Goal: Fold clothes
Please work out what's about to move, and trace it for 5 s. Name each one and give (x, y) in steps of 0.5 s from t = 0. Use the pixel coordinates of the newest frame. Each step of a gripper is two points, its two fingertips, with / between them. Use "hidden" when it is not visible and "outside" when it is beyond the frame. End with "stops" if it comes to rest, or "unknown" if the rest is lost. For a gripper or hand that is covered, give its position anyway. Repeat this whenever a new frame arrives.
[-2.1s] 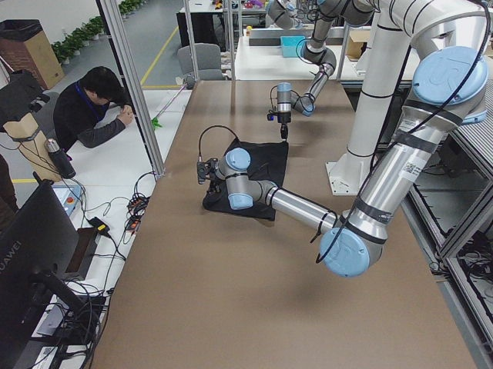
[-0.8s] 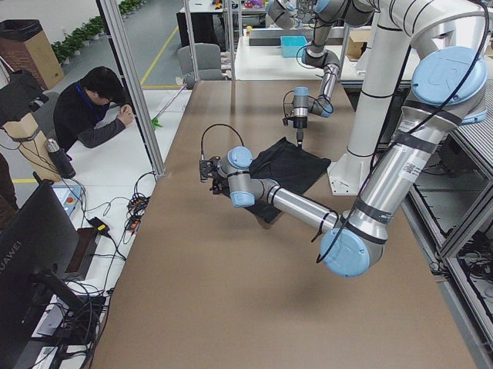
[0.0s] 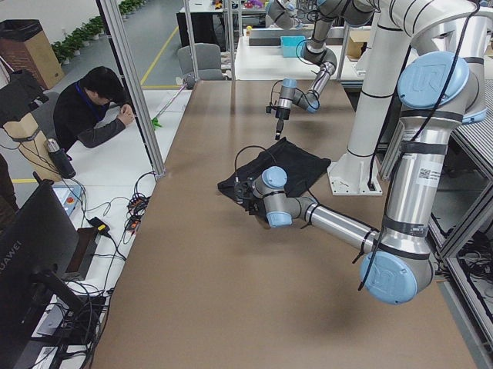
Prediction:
black garment: (275, 178) (275, 178) (275, 178) (275, 178) (275, 177) (275, 177) (272, 177) (262, 177) (253, 178) (247, 179) (243, 181)
left gripper: (248, 212)/(255, 214) (256, 218)/(262, 220) (263, 224)/(270, 226) (269, 228)/(275, 230) (271, 226)/(277, 228) (274, 221)/(278, 223) (268, 214)/(272, 216) (242, 203)/(246, 205) (216, 192)/(219, 194) (201, 189)/(204, 190) (192, 189)/(196, 191)

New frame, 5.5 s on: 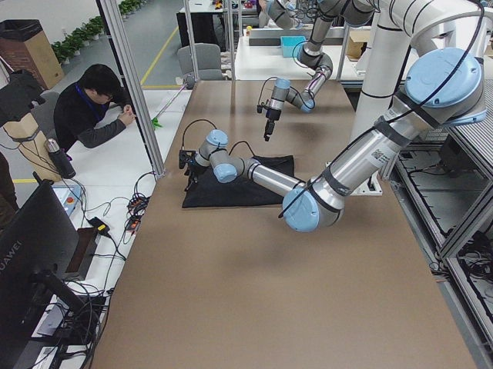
left gripper: (184, 190)/(187, 191) (191, 193)/(194, 195) (197, 197)/(200, 199) (198, 200)/(201, 201) (197, 202)/(200, 203) (197, 204)/(200, 204) (197, 203)/(200, 204) (196, 203)/(200, 204) (196, 202)/(199, 203) stops
right gripper: (264, 138)/(267, 141) (244, 141)/(247, 144) (223, 144)/(226, 147) (215, 150)/(218, 153) (209, 157)/(212, 160) (206, 160)/(209, 163) (206, 161)/(209, 164) (205, 161)/(208, 163) (203, 159)/(206, 161) (202, 156)/(204, 157) (203, 154)/(205, 155)

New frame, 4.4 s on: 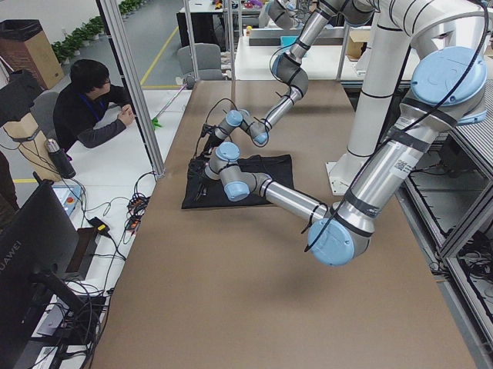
right gripper: (202, 156)/(204, 158) (203, 154)/(205, 156) (203, 152)/(206, 154) (205, 151)/(207, 153) (212, 153)/(214, 155) (217, 155)/(220, 157) (220, 153)/(224, 155) (224, 151)/(227, 153) (228, 151)/(231, 153) (234, 154)/(237, 156) (237, 156)/(240, 158)

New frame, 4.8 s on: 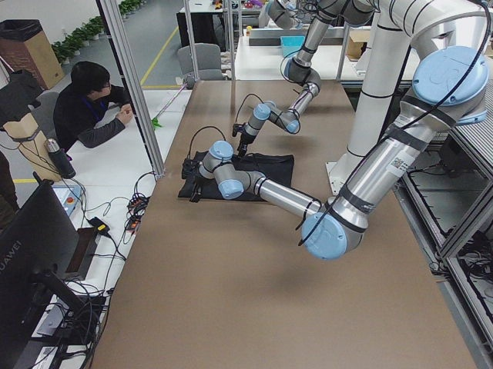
right gripper: (237, 155)/(240, 158) (238, 156)/(240, 158) (238, 155)/(241, 157) (239, 153)/(242, 155) (238, 153)/(241, 155) (236, 153)/(239, 155) (235, 152)/(238, 155) (235, 152)/(238, 154) (238, 148)/(241, 150) (242, 142)/(245, 144) (244, 144)/(247, 146)

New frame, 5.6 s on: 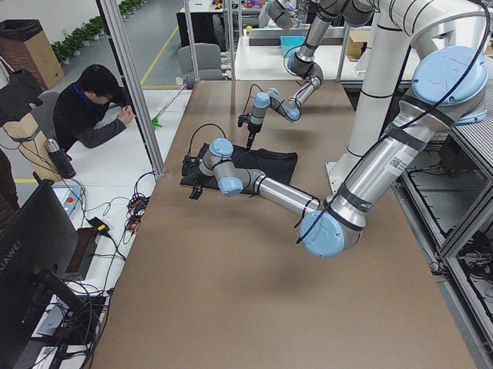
right gripper: (246, 150)/(249, 151) (248, 152)/(251, 153) (250, 152)/(253, 153) (255, 147)/(258, 149) (260, 143)/(262, 145) (264, 149)/(267, 150) (269, 154)/(272, 156) (272, 154)/(275, 155) (274, 149)/(278, 150) (275, 146)/(278, 148) (268, 151)/(272, 153)

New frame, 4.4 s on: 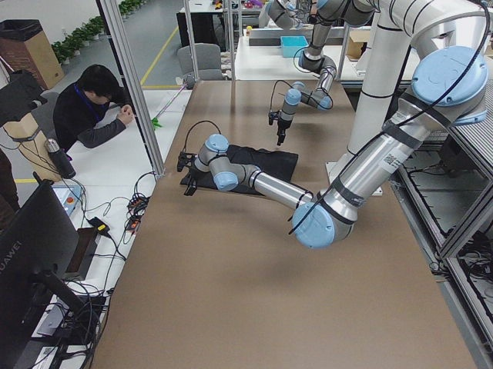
left gripper: (184, 194)/(191, 196) (183, 196)/(190, 198) (183, 195)/(190, 197) (182, 194)/(190, 196) (182, 193)/(189, 195) (181, 191)/(189, 192) (180, 189)/(188, 191) (180, 190)/(187, 192) (180, 191)/(187, 192) (180, 192)/(187, 193) (194, 189)/(201, 190)
right gripper: (277, 145)/(280, 146) (268, 151)/(272, 154) (268, 148)/(272, 150) (268, 145)/(271, 147) (268, 144)/(272, 145) (273, 148)/(277, 150) (278, 151)/(282, 155) (282, 154)/(285, 158) (285, 157)/(288, 161) (282, 159)/(285, 162) (281, 158)/(284, 160)

